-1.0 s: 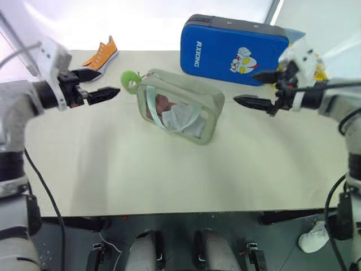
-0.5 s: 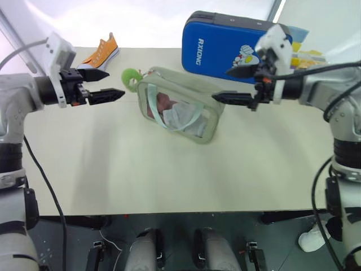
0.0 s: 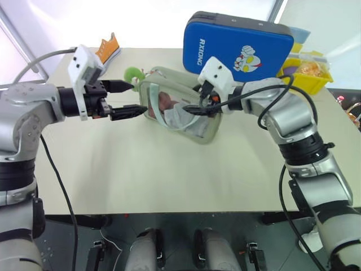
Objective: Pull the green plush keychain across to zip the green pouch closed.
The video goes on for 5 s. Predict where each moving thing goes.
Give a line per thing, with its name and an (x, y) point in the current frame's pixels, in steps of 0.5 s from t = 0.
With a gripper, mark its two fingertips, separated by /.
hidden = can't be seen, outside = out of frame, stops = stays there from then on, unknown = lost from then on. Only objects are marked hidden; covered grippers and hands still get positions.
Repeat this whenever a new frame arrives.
green pouch with clear window: (180, 106) (175, 107) (174, 119) (175, 119) (173, 120) (172, 120) (170, 119) (168, 119) (166, 118) (167, 119) (170, 119)
green plush keychain: (134, 78) (129, 81) (125, 100) (125, 102) (124, 102) (124, 100) (144, 74) (158, 87) (160, 90) stops
left gripper: (135, 86)/(148, 108) (125, 84)/(141, 106) (118, 84)/(135, 105) (104, 87)/(121, 104) (108, 91)/(123, 107) (120, 99)/(125, 105) (139, 69)/(142, 72) (138, 89)/(144, 99) (122, 104)/(130, 121) (122, 112)/(128, 116) (125, 113)/(131, 118)
right gripper: (192, 89)/(182, 108) (188, 96)/(184, 105) (192, 106)/(191, 127) (212, 109)/(206, 128) (210, 115)/(206, 121) (208, 115)/(204, 120) (206, 111)/(202, 117) (204, 110)/(199, 116) (201, 109)/(197, 115) (201, 110)/(197, 116) (181, 68)/(175, 83)

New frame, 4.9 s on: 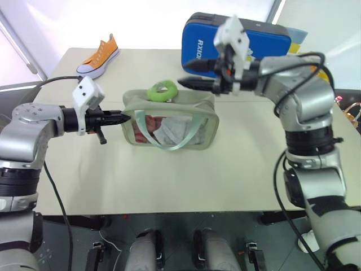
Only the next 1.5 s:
green plush keychain: (162, 91) (162, 91) (175, 82) (231, 84)
right gripper: (183, 66)/(177, 81) (173, 77)/(167, 87) (184, 73)/(180, 78) (241, 80)/(238, 83)

